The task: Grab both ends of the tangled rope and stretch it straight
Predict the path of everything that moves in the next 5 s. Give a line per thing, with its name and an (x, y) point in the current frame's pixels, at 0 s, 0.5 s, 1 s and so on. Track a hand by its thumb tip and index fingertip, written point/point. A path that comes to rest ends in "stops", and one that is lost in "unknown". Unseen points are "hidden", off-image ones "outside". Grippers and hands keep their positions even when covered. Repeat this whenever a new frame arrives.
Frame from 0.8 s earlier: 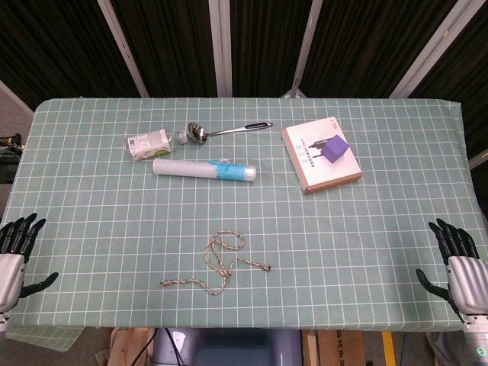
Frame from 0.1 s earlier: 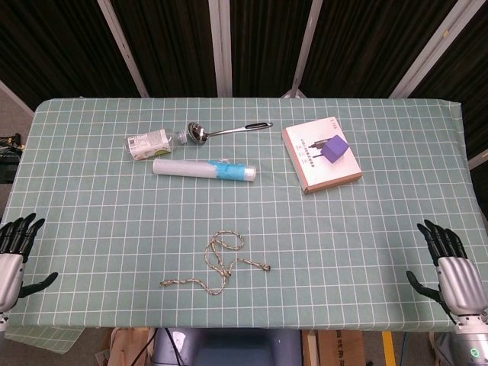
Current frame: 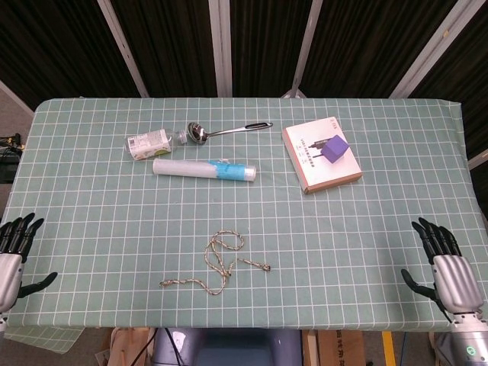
left robot hand: (56, 274)/(43, 220) (57, 273)/(44, 219) (55, 273)/(41, 218) (54, 273)/(40, 218) (54, 273)/(41, 218) (55, 272)/(41, 218) (55, 272)/(40, 218) (56, 273)/(42, 218) (59, 273)/(47, 219) (101, 275)/(99, 238) (143, 279)/(148, 258)
right robot hand: (403, 271)/(413, 223) (347, 256)/(345, 225) (293, 260)/(290, 237) (260, 265)/(257, 248) (259, 270)/(256, 255) (257, 271)/(256, 260) (255, 269)/(256, 262) (257, 266)/(257, 262) (261, 259)/(262, 255) (269, 254)/(270, 250) (273, 252)/(274, 248)

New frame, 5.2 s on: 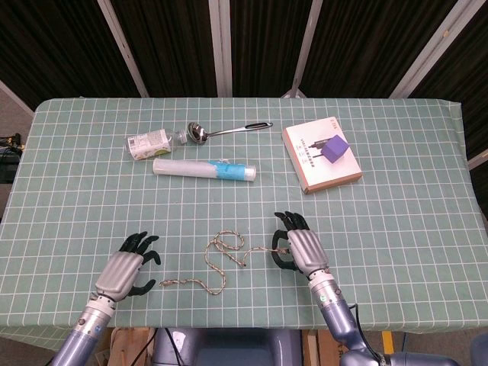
beige braided rope: (224, 260) (225, 260) (226, 260) (227, 259) (228, 259) (229, 256) (229, 241) (226, 232) (230, 232) (238, 234) (250, 239)
left robot hand: (154, 281)/(159, 263) (169, 285)/(173, 271) (177, 283)/(180, 275) (180, 282)/(181, 277) (180, 281)/(181, 278) (172, 263)/(173, 259) (130, 240)/(131, 236) (95, 237)/(97, 233) (86, 238)/(88, 235) (91, 241)/(92, 236) (96, 248)/(97, 231)
right robot hand: (273, 252)/(274, 248) (275, 252)/(276, 248) (276, 251)/(277, 247) (277, 251)/(278, 247) (278, 251)/(279, 247) (286, 245)/(287, 241) (321, 230)/(323, 227) (354, 226)/(355, 222) (374, 225)/(376, 222) (383, 229)/(384, 223) (387, 235)/(389, 216)

